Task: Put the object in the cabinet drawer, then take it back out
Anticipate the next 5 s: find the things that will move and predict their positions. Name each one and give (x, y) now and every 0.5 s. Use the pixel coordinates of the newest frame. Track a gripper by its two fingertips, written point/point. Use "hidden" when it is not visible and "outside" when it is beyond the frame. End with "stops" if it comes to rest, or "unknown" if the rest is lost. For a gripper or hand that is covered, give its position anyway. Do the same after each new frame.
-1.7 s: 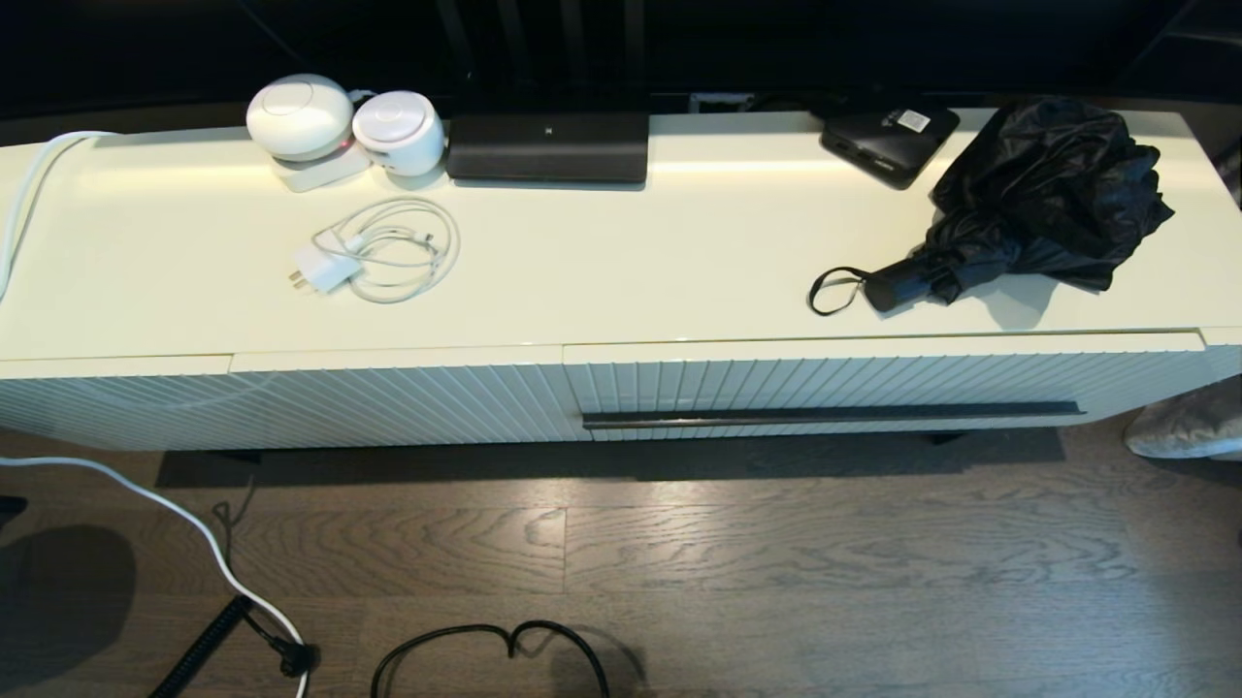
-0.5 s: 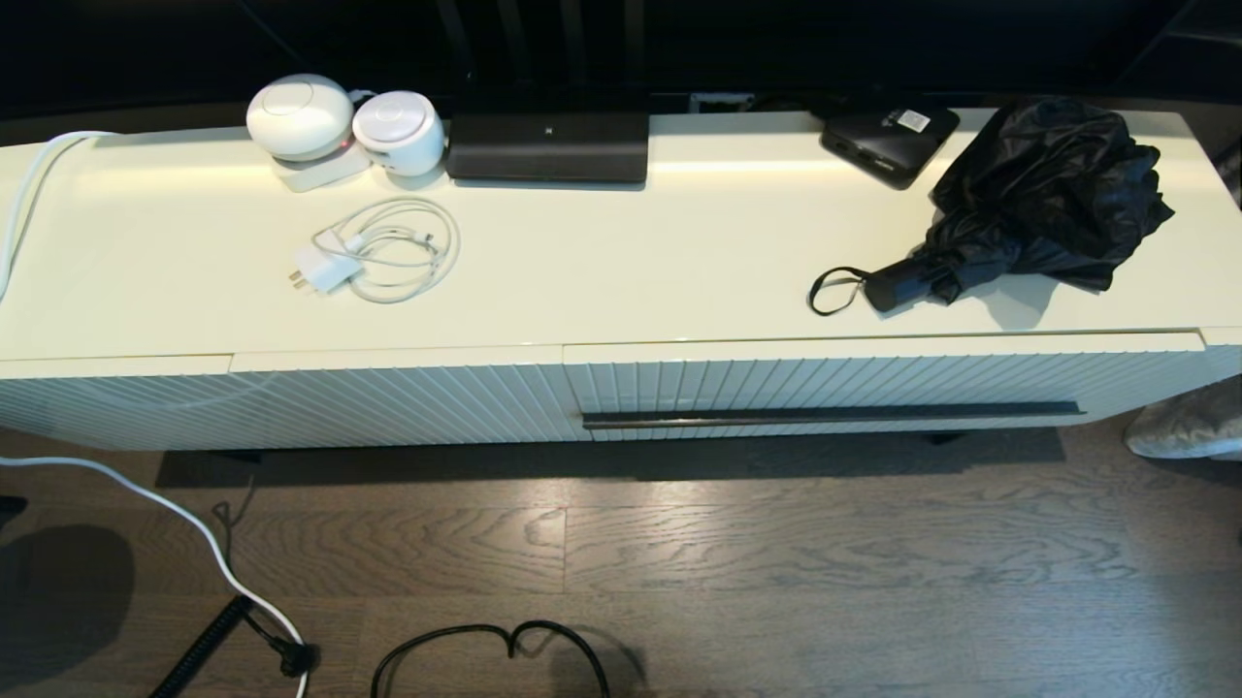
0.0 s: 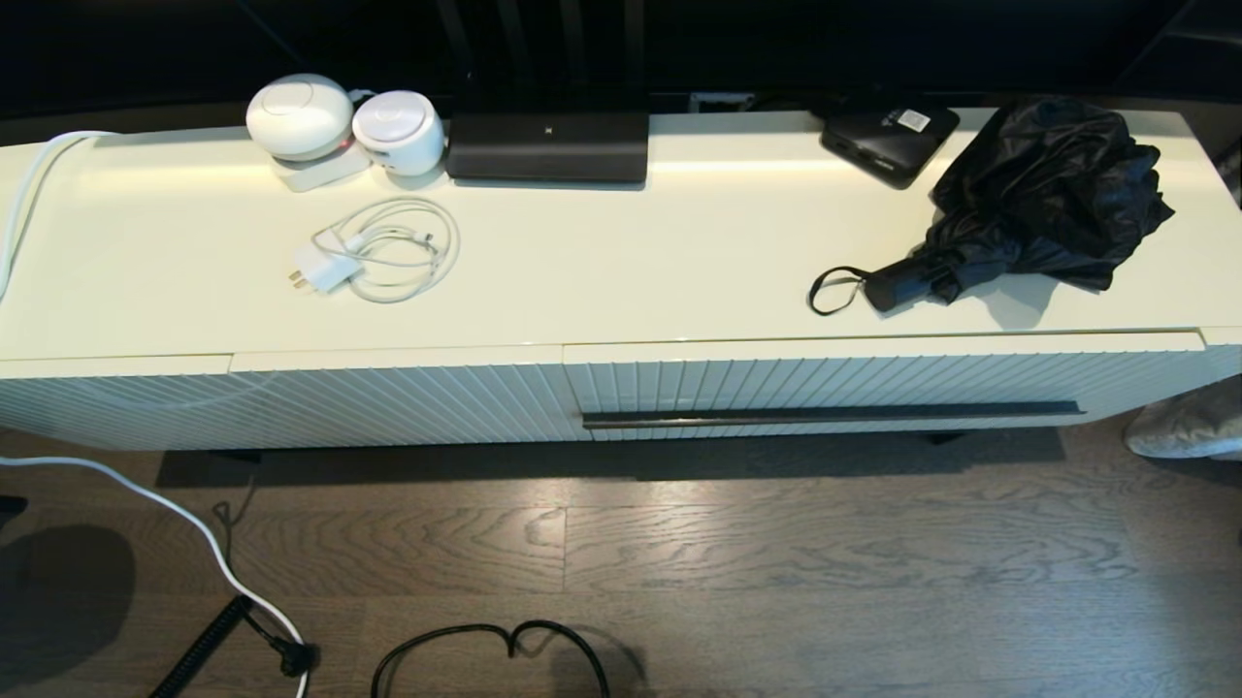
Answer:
robot's right gripper: outside outside (1191, 373)/(1193, 370) (1011, 373)/(1012, 370) (949, 424)/(949, 421) (900, 427)/(900, 424) (875, 463)/(875, 426) (894, 511)/(894, 429) (886, 527)/(885, 434) (871, 520)/(872, 428) (854, 511)/(855, 421)

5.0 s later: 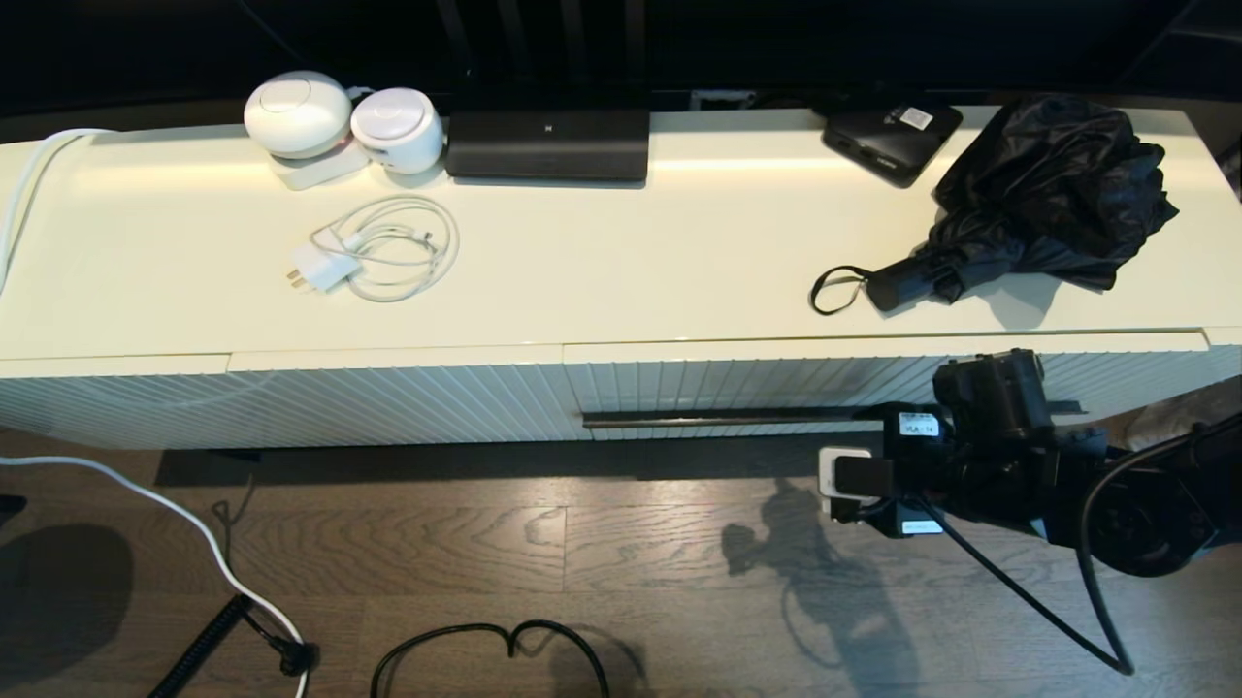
white cabinet drawer: (858, 310) (858, 310) (858, 310) (858, 310) (858, 310) (862, 332) (866, 354) (869, 370) stops
robot's right gripper: (854, 511)/(855, 421) (840, 495)/(843, 408) (834, 496)/(838, 410) (832, 503)/(836, 417) (839, 518)/(838, 430) (848, 540)/(844, 448) (858, 572)/(851, 476) (876, 602)/(864, 499) (916, 614)/(905, 496) (1039, 615)/(1034, 549) (1054, 507)/(1054, 504)

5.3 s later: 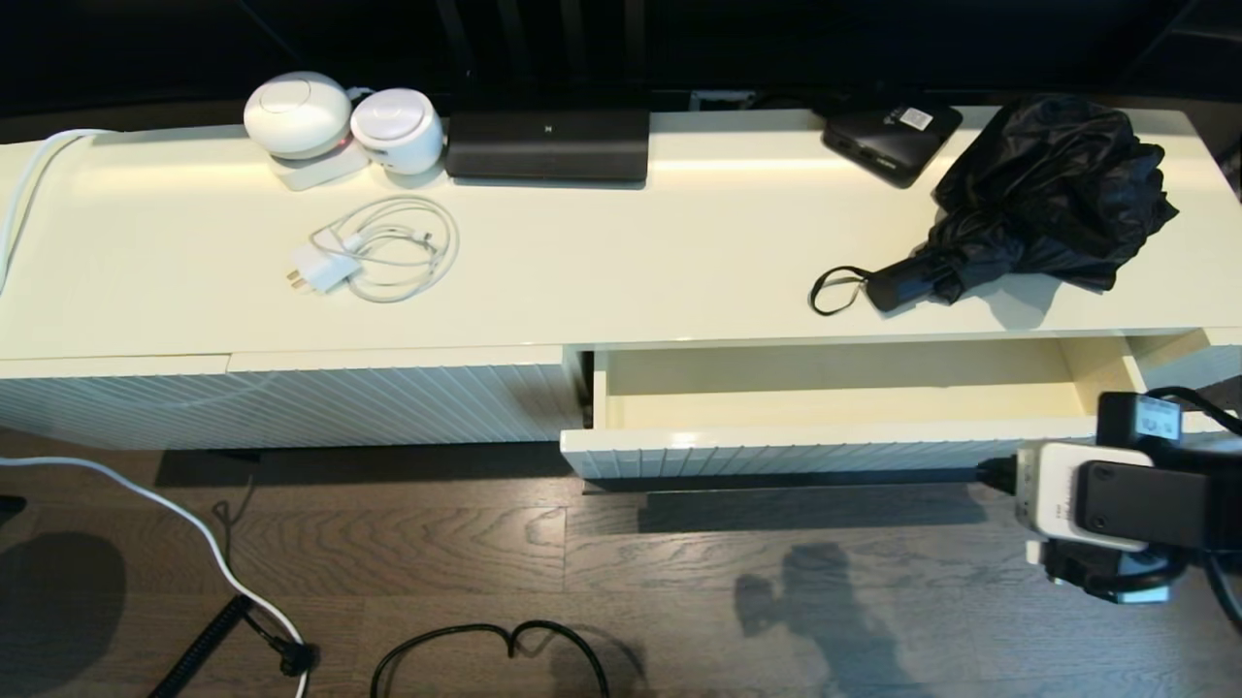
white cabinet drawer: (869, 370) (869, 370) (869, 370) (869, 370) (870, 380) (875, 404) (879, 427) (882, 451) (884, 467) stops
robot's right gripper: (981, 478)/(981, 475) (908, 430)/(908, 427) (895, 420)/(895, 417) (884, 409)/(884, 407) (878, 424)/(879, 421) (893, 466)/(893, 463) (914, 510)/(914, 507) (929, 550)/(928, 547) (942, 564)/(941, 561) (937, 482)/(937, 479) (964, 375)/(965, 372)

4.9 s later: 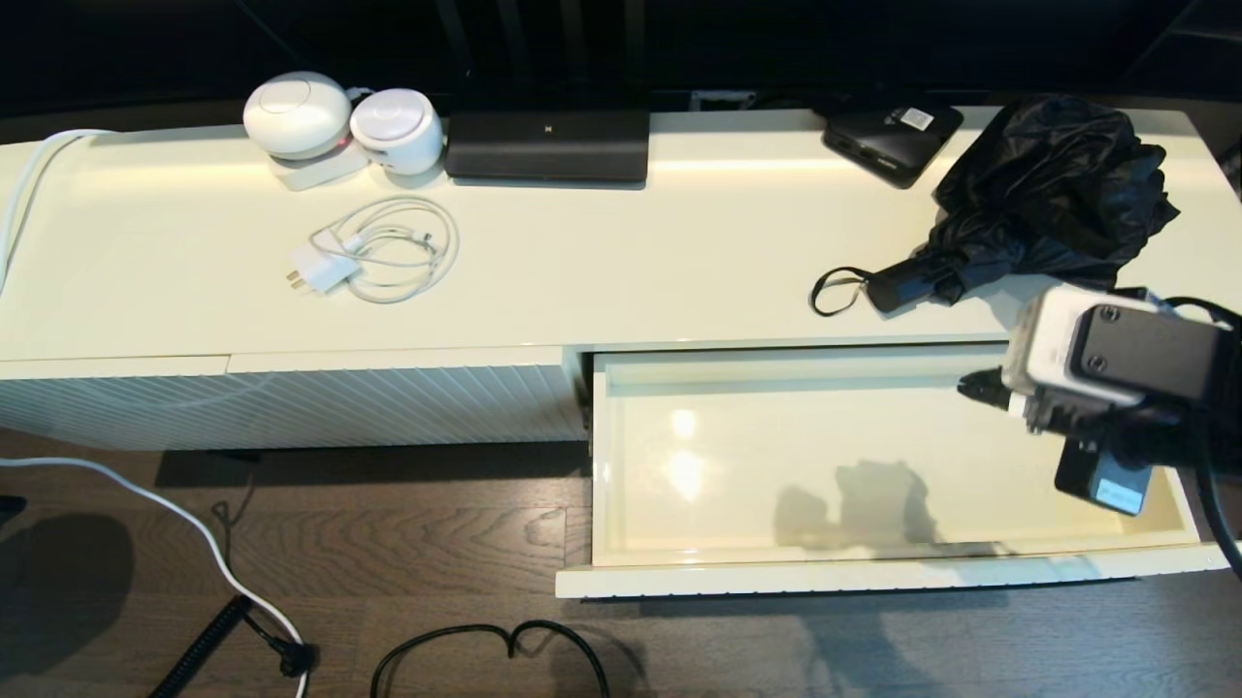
robot's right gripper: (961, 397)/(962, 394) (980, 302)/(982, 301) (1005, 252)/(1008, 252) (1039, 247)/(1041, 249) (984, 253)/(1036, 294) (950, 254)/(1027, 328) (950, 251)/(1028, 332) (946, 231)/(1023, 314) (934, 221)/(1008, 305) (921, 212)/(995, 294) (927, 232)/(969, 279)

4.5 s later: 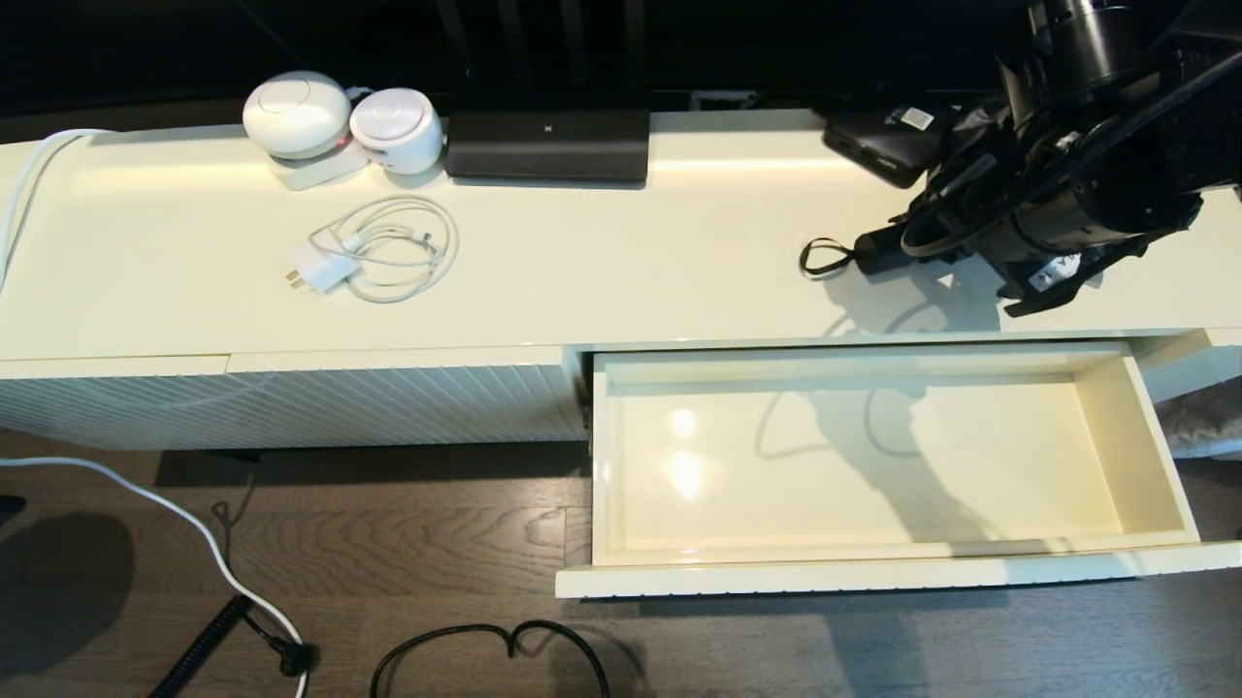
black folded umbrella: (1025, 188) (1026, 197) (1027, 206) (1026, 212) (1013, 206) (1035, 228) (1091, 259) (1129, 329) (1053, 459) (838, 438) (840, 440)
robot's right gripper: (920, 211)/(995, 293) (927, 234)/(967, 278) (936, 277)/(942, 284) (940, 286)/(947, 293) (978, 264)/(984, 270) (1038, 285)/(1046, 291) (1135, 314)/(1143, 321) (1226, 357)/(1235, 365) outside outside (1115, 429)/(1118, 431)

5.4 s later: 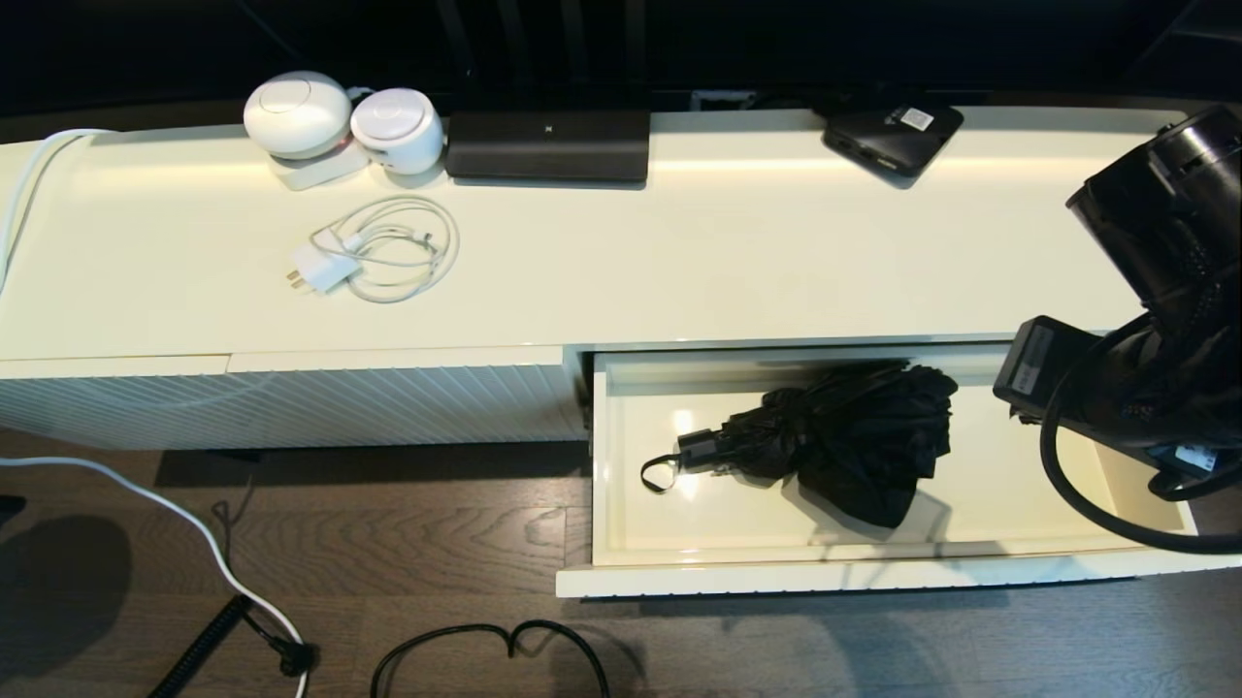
white cabinet drawer: (885, 471) (885, 471) (885, 471) (885, 471) (885, 471) (885, 471) (885, 471) (885, 471) (885, 471) (885, 469) (879, 440)
black folded umbrella: (840, 440) (840, 440) (840, 440) (840, 440) (840, 440) (840, 440) (840, 440) (840, 440) (840, 440) (840, 438) (834, 411)
robot's right gripper: (1014, 414)/(1017, 416) (1060, 454)/(1063, 453) (1137, 539)/(1139, 536) (1059, 607)/(1060, 603) (970, 648)/(970, 644) outside outside (921, 691)/(921, 687) (889, 656)/(889, 653) (866, 609)/(867, 606) (856, 568)/(856, 565)

